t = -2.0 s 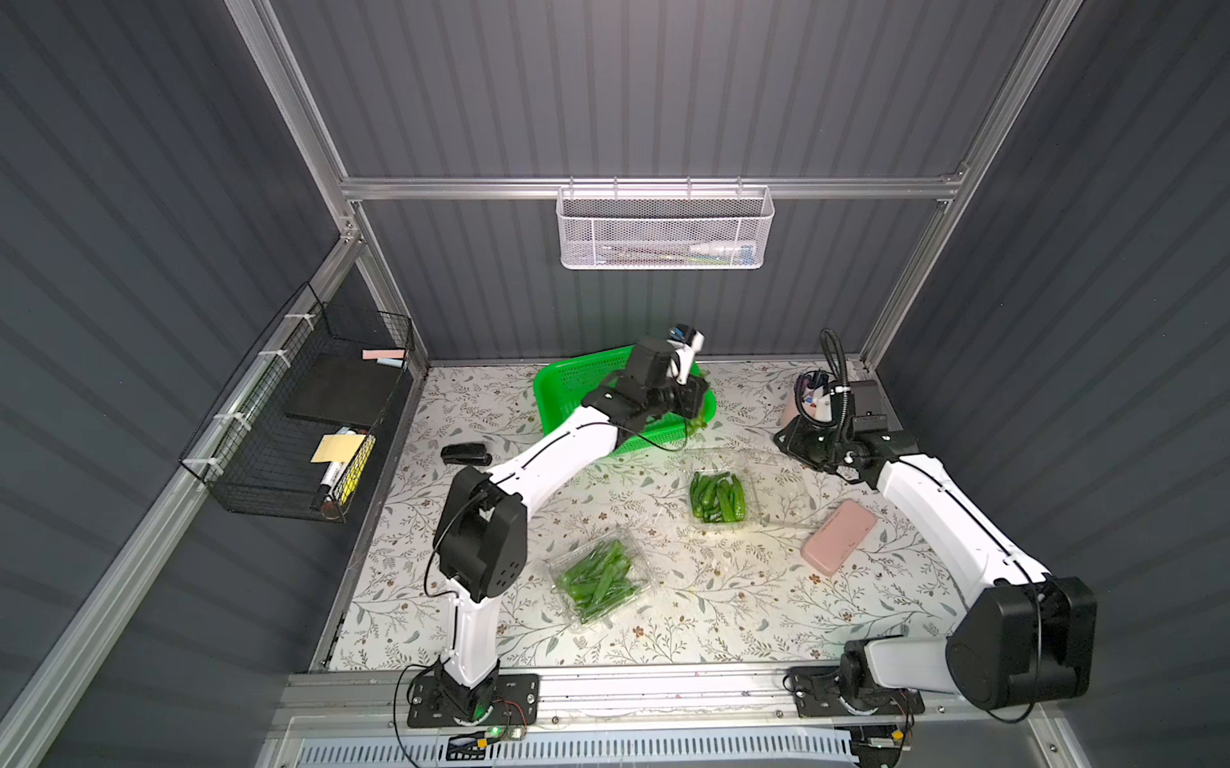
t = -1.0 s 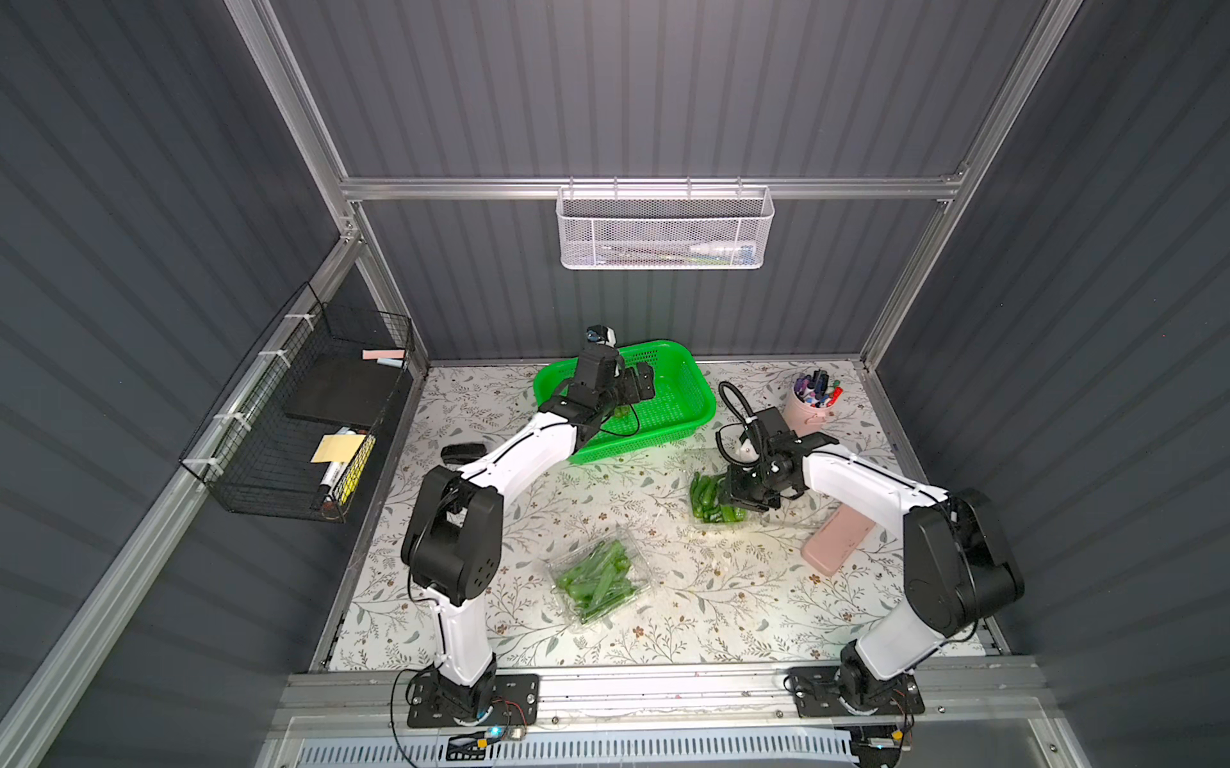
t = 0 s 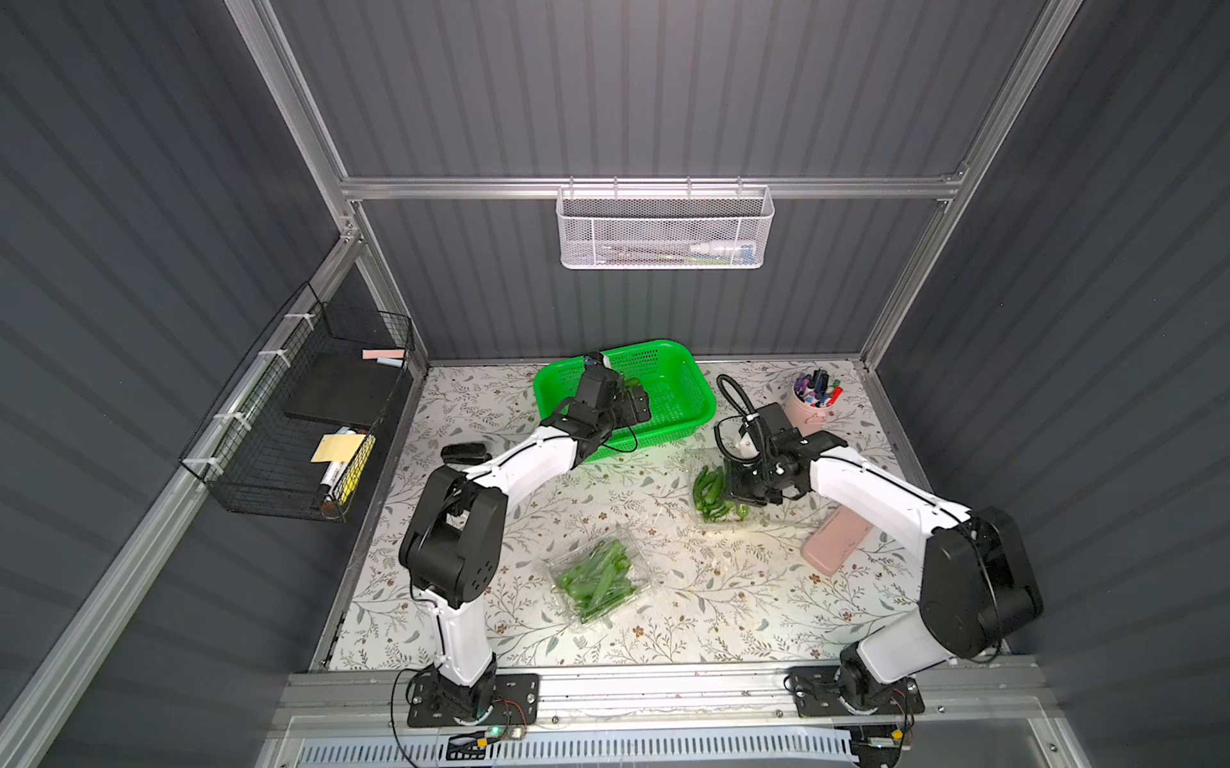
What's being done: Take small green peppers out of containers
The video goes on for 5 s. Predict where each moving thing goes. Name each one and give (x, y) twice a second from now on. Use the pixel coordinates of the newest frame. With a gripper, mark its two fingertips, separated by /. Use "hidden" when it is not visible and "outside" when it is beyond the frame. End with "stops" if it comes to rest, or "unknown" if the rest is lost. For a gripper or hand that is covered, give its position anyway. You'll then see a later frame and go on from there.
small green pepper: (723, 490) (686, 403) (660, 386) (655, 388) (655, 388) (655, 388) (655, 388) hidden (655, 388) stops
small green pepper: (725, 497) (725, 497) (725, 497) (725, 497) (725, 497) (725, 497) (723, 494) hidden (607, 411) hidden hidden
robot's left gripper: (607, 406)/(647, 397) (603, 407)/(642, 395) (679, 405)/(722, 414) (724, 459)/(757, 478) (717, 473)/(738, 485) (713, 483)/(728, 491) (726, 479)/(731, 482) (734, 445)/(738, 447) (613, 361)/(638, 358) (620, 392)/(658, 386) (617, 401)/(655, 394)
robot's right gripper: (724, 495)/(731, 496) (671, 377)/(685, 380) (718, 399)/(734, 406) (784, 448)/(797, 458) (781, 448)/(794, 458) (780, 448)/(792, 457) (780, 448)/(792, 457) (777, 448)/(789, 457) (727, 456)/(740, 462) (695, 495)/(708, 498) (697, 510)/(708, 512)

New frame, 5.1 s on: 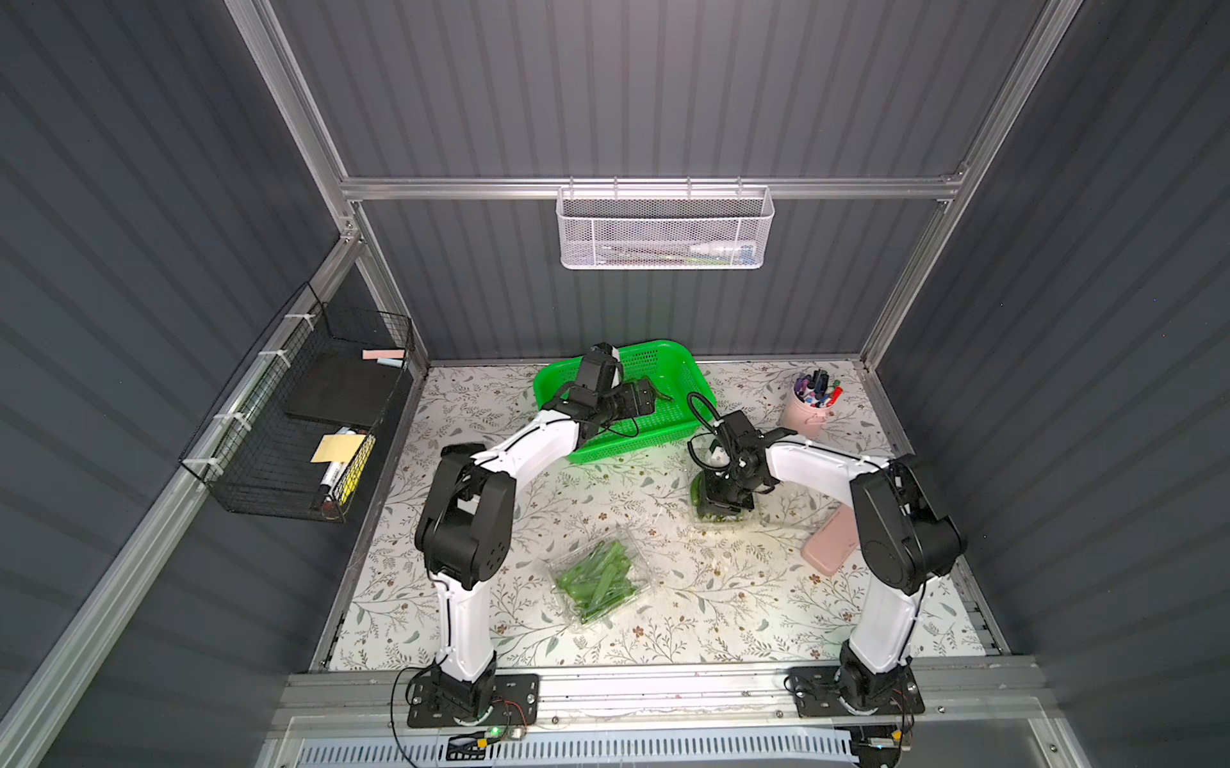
small green pepper: hidden (723, 490) (696, 407) hidden (659, 415) stops
robot's left gripper: (617, 401)/(655, 393) (617, 402)/(655, 394) (602, 411)/(641, 399) (635, 408)/(677, 406) (723, 466)/(762, 488) (701, 468)/(731, 484) (695, 482)/(715, 493) (704, 482)/(715, 487) (701, 482)/(716, 490) (693, 481)/(715, 492) (697, 471)/(719, 482)
robot's right gripper: (698, 510)/(706, 512) (708, 492)/(710, 492) (684, 398)/(686, 399) (684, 392)/(700, 395) (786, 441)/(801, 450) (782, 442)/(795, 450) (780, 443)/(793, 451) stops

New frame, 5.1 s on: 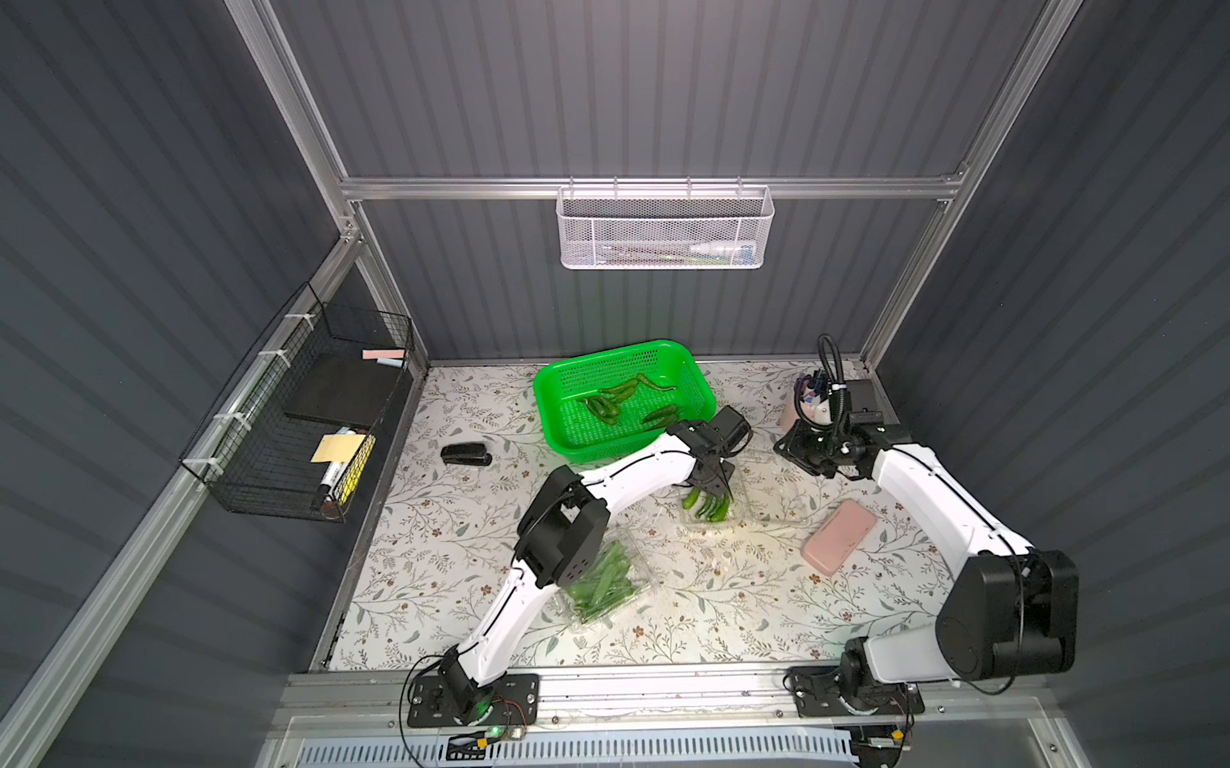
small green pepper: (717, 505) (714, 507) (710, 508) (707, 507) (707, 509) (707, 509) (703, 507) (699, 503) (696, 497) hidden (586, 417)
robot's left gripper: (697, 472)/(718, 483) (690, 484)/(709, 494) (687, 487)/(708, 497) (698, 476)/(716, 485) (702, 488)/(717, 496) (701, 486)/(721, 497) (693, 483)/(713, 493) (685, 490)/(702, 499) (694, 489)/(702, 493) (708, 427)/(717, 430) (586, 370)/(628, 366)
robot's right gripper: (775, 447)/(787, 454) (775, 447)/(786, 454) (775, 448)/(786, 454) (775, 446)/(785, 453) (775, 446)/(785, 453) (775, 446)/(785, 453) (774, 446)/(785, 453) (774, 447)/(784, 453) (774, 445)/(784, 452) (769, 445)/(779, 451) (709, 457)/(720, 460)

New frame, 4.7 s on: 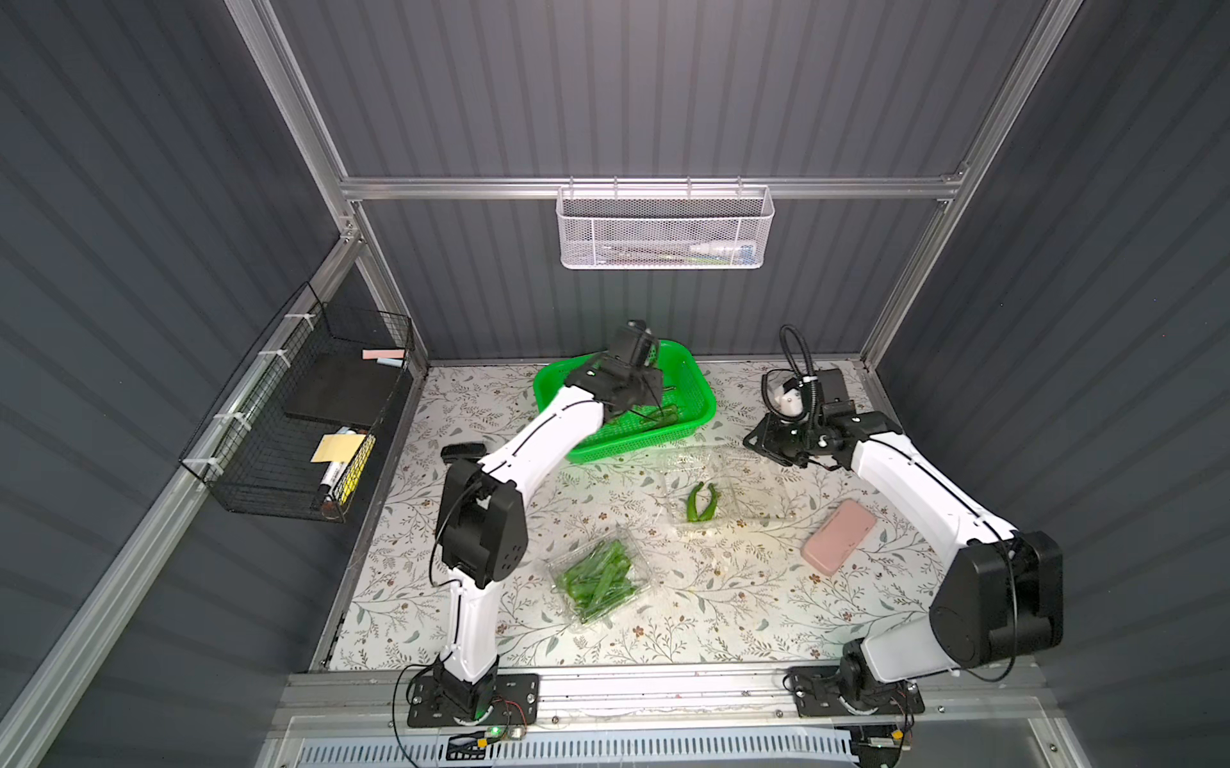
small green pepper: (692, 503) (694, 505) (696, 509) (698, 509) (687, 445) (676, 422) (663, 420) (663, 420) (663, 420) (663, 420) hidden
small green pepper: (709, 503) (709, 503) (707, 507) (707, 507) (711, 501) (711, 501) (711, 501) hidden hidden hidden (650, 403)
robot's left gripper: (645, 383)/(654, 384) (596, 388)/(638, 384) (598, 413)/(640, 406) (596, 413)/(638, 404) (590, 417)/(631, 404) (585, 418)/(626, 405) (592, 425)/(633, 413) (592, 425)/(633, 412) (590, 425)/(631, 412) (579, 413)/(622, 397) (520, 479)/(563, 454)
robot's right gripper: (744, 442)/(754, 447) (692, 477)/(703, 480) (687, 508)/(699, 510) (691, 509)/(696, 510) (669, 396)/(681, 397) (684, 427)/(701, 429) (708, 506)/(723, 508) (703, 508)/(717, 509) (706, 509)/(710, 509) (668, 370)/(683, 371) (628, 464)/(642, 462)

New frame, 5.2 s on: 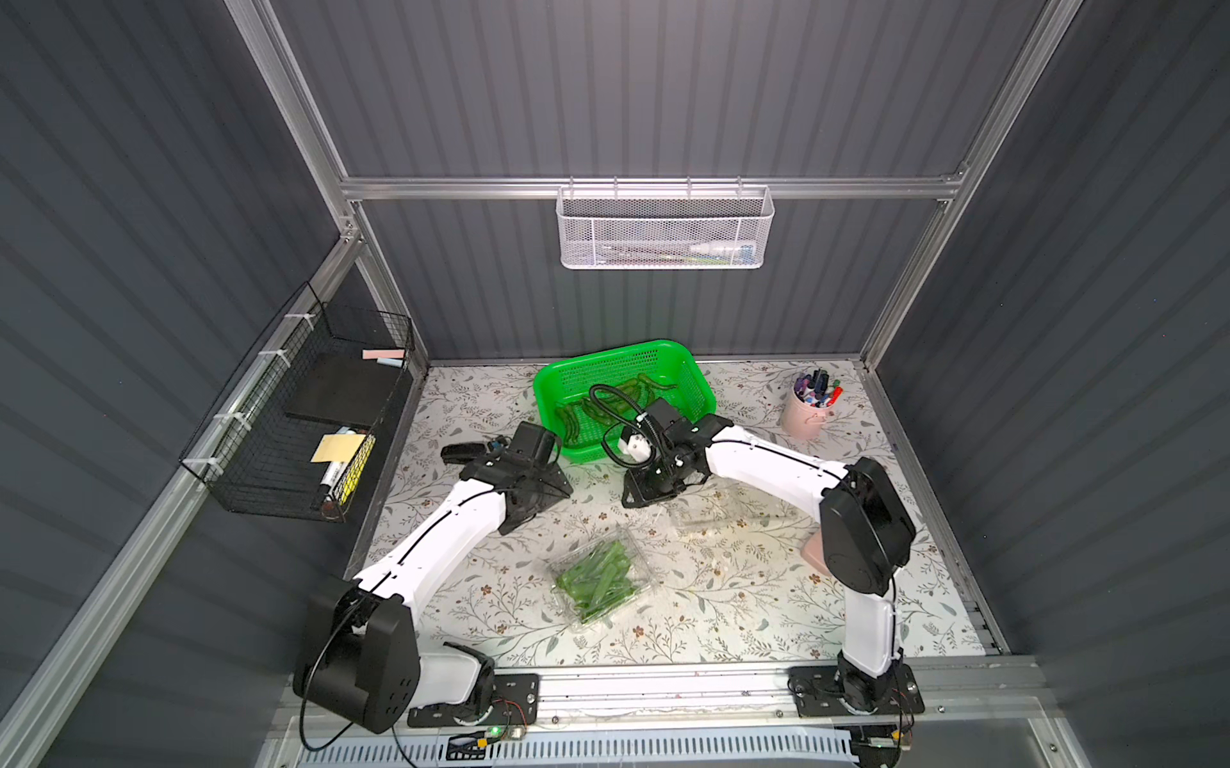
clear container of green peppers: (598, 578) (603, 588) (609, 596) (611, 596) (625, 575) (652, 527) (664, 501) (656, 504) stops
robot's left gripper: (516, 514)/(559, 488) (539, 563)/(587, 547) (556, 559)/(602, 543) (552, 610)/(596, 588) (587, 584)/(628, 568) (625, 533)/(663, 525) (615, 506)/(654, 502) (626, 448)/(666, 450) (638, 464)/(676, 468) (631, 499)/(669, 500) (625, 488)/(665, 486)
robot's right gripper: (624, 503)/(638, 499) (683, 487)/(699, 488) (653, 537)/(666, 532) (650, 576)/(665, 567) (639, 568)/(654, 559) (663, 489)/(683, 486) (680, 480)/(704, 479) (689, 507)/(711, 506) (685, 538)/(705, 542) (682, 485)/(700, 493) (692, 500)/(707, 508)

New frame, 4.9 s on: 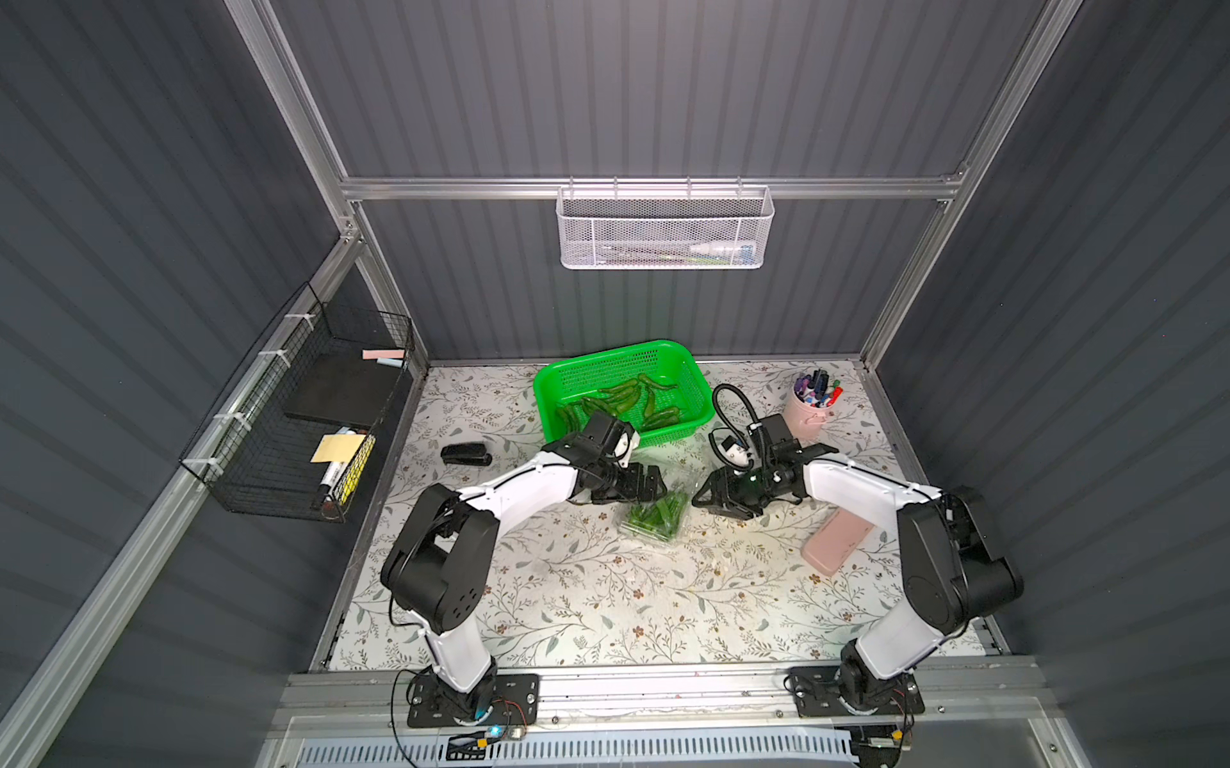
robot's left gripper: (626, 494)/(665, 492) (624, 479)/(664, 477) (624, 480)/(664, 478) (625, 482)/(664, 479) (626, 482)/(665, 479) (632, 482)/(671, 479) (633, 482)/(671, 479) (610, 449)/(653, 456) (642, 480)/(679, 498) (647, 475)/(683, 490) (650, 488)/(679, 500)
robot's right gripper: (693, 502)/(709, 510) (681, 496)/(693, 504) (677, 496)/(688, 504) (674, 496)/(685, 504) (669, 494)/(679, 502) (663, 494)/(674, 503) (667, 498)/(670, 500) (667, 487)/(668, 489) stops

